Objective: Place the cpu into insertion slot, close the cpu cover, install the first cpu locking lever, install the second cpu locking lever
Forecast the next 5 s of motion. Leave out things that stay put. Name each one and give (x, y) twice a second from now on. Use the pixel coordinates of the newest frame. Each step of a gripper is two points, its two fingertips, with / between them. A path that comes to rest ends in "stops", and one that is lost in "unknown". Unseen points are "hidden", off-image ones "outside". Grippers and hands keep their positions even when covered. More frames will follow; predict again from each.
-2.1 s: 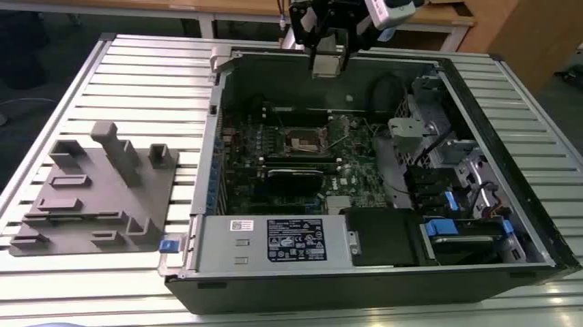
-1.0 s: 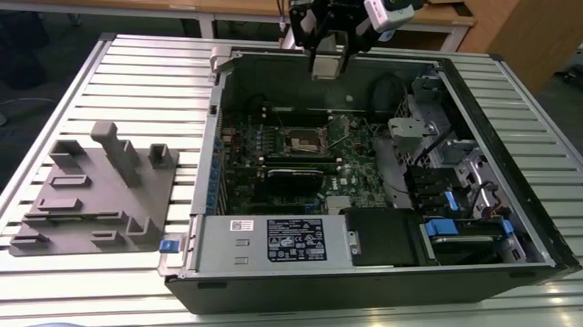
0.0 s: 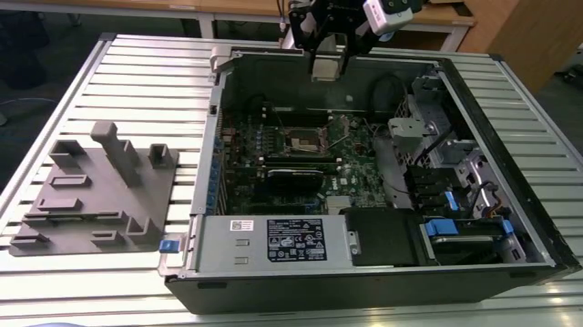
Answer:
silver square CPU: (325, 70) (325, 70) (324, 72) (324, 73) (324, 73) (324, 73) (324, 73) (324, 75) (324, 77) (323, 80) (322, 83)

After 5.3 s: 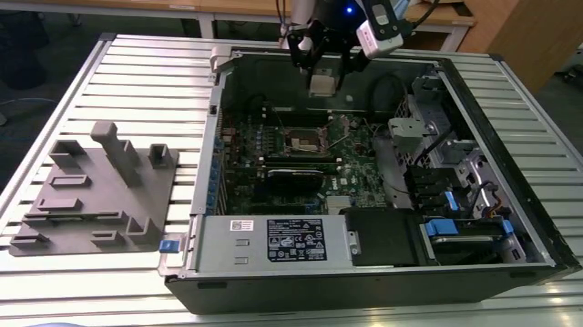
silver square CPU: (322, 85) (321, 88) (321, 90) (320, 92) (320, 94) stops
gripper: (334, 94)/(309, 93) (333, 97)/(309, 96) (333, 100)/(308, 99) (332, 101)/(308, 99) (332, 103)/(308, 102) stops

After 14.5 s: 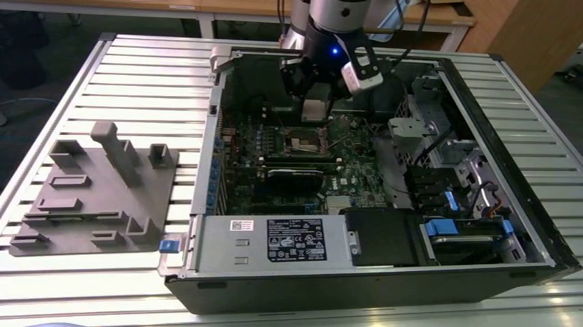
gripper: (325, 117)/(302, 116) (325, 120)/(302, 119) (323, 123)/(300, 122) (322, 126)/(299, 125) stops

